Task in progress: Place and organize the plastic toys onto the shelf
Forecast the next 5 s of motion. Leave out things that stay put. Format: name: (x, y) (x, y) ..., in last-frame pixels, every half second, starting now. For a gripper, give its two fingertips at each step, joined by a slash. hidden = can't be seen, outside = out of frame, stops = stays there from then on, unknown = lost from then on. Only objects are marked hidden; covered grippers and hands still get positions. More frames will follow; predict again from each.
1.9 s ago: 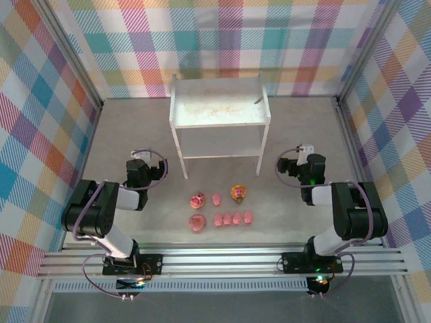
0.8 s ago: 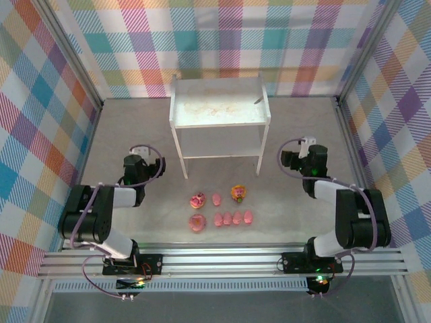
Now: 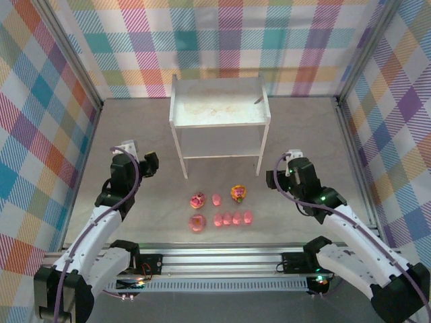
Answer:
robot's left gripper: (135, 158)/(152, 154) (139, 164)/(154, 159) (141, 167)/(155, 163) (142, 169)/(157, 165) (143, 169)/(157, 165) (143, 169)/(158, 165) (144, 169)/(158, 166) stops
robot's right gripper: (271, 173)/(291, 171) (259, 188)/(279, 184) (249, 191)/(268, 186) (239, 196)/(260, 191) (231, 196)/(252, 192) (231, 195)/(251, 192) (231, 194)/(251, 192) (229, 194)/(247, 193) (233, 194)/(246, 193) (235, 195)/(246, 194) (237, 196)/(247, 195)

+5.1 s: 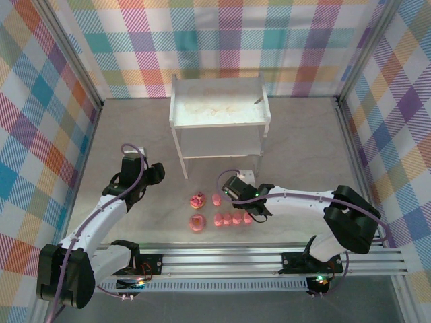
robot's right gripper: (237, 196)/(247, 195) (237, 195)/(245, 195) (236, 203)/(242, 203) (239, 212)/(247, 211) (236, 202)/(252, 199) (232, 206)/(252, 197) (231, 205)/(250, 194) (231, 206)/(250, 194) (229, 201)/(248, 190) (228, 199)/(242, 190) (234, 201)/(245, 194)

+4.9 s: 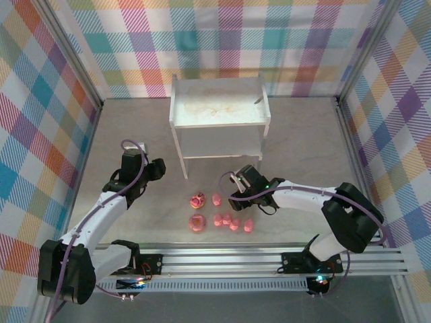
yellow flower bear toy: hidden hidden (245, 192) (247, 172) (243, 149) (241, 143) stops
robot's left gripper: (147, 166)/(160, 163) (147, 167)/(161, 164) (148, 166)/(161, 163) (148, 165)/(161, 162) (148, 162)/(161, 159) (148, 162)/(161, 159) (148, 162)/(161, 159) (148, 162)/(161, 159) (148, 162)/(161, 159) (147, 161)/(161, 159) (160, 172)/(174, 171)
robot's right gripper: (233, 201)/(245, 194) (235, 200)/(245, 194) (238, 197)/(248, 191) (238, 177)/(249, 172) (235, 155)/(246, 152) (242, 146)/(244, 146) (239, 148)/(243, 147) (235, 149)/(243, 148) (236, 148)/(249, 146) (242, 155)/(253, 153) (245, 166)/(259, 163)

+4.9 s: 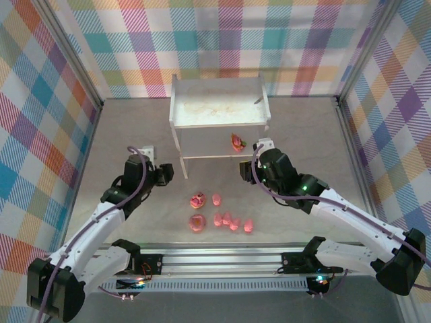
robot's left gripper: (156, 168)/(169, 167) (174, 189)/(190, 192) (180, 199)/(196, 202) (188, 195)/(203, 199) (189, 191)/(206, 196) (191, 195)/(208, 197) (193, 198)/(208, 199) (195, 197)/(207, 199) (197, 193)/(208, 195) (199, 175)/(210, 178) (192, 158)/(204, 161)
robot's right gripper: (243, 164)/(257, 161) (250, 176)/(265, 173) (254, 176)/(270, 172) (256, 175)/(272, 172) (256, 175)/(273, 171) (257, 174)/(274, 170) (262, 175)/(279, 172) stops

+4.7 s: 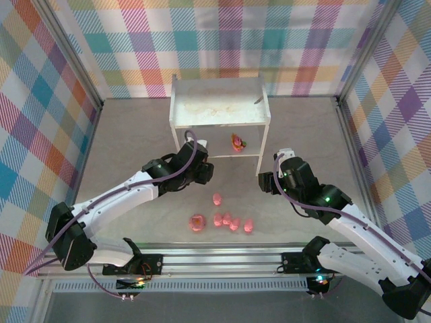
robot's left gripper: (197, 166)/(208, 169) (191, 153)/(203, 156) (194, 148)/(206, 151) (195, 149)/(207, 152) (196, 149)/(208, 152) (197, 148)/(209, 151) (197, 147)/(209, 149) (196, 146)/(209, 149) (193, 146)/(210, 149) (193, 146)/(210, 149) (193, 143)/(210, 146)

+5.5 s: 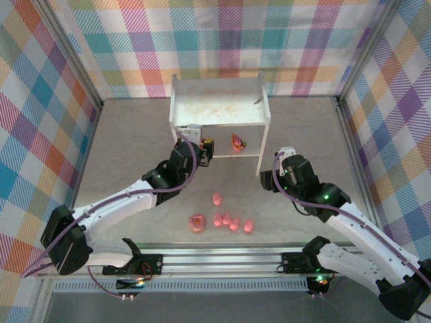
robot's left gripper: (192, 138)/(208, 140) (192, 139)/(204, 141) (182, 153)/(194, 157) (152, 160)/(167, 159) (148, 159)/(161, 156) (150, 155)/(163, 151) stops
robot's right gripper: (265, 173)/(282, 170) (264, 174)/(277, 171) (250, 173)/(255, 171) (222, 170)/(225, 169) (212, 156)/(216, 155) (210, 153)/(214, 152) (210, 149)/(213, 148) (211, 147)/(215, 146) (206, 147)/(210, 146) (208, 143)/(213, 142) (205, 143)/(211, 142)

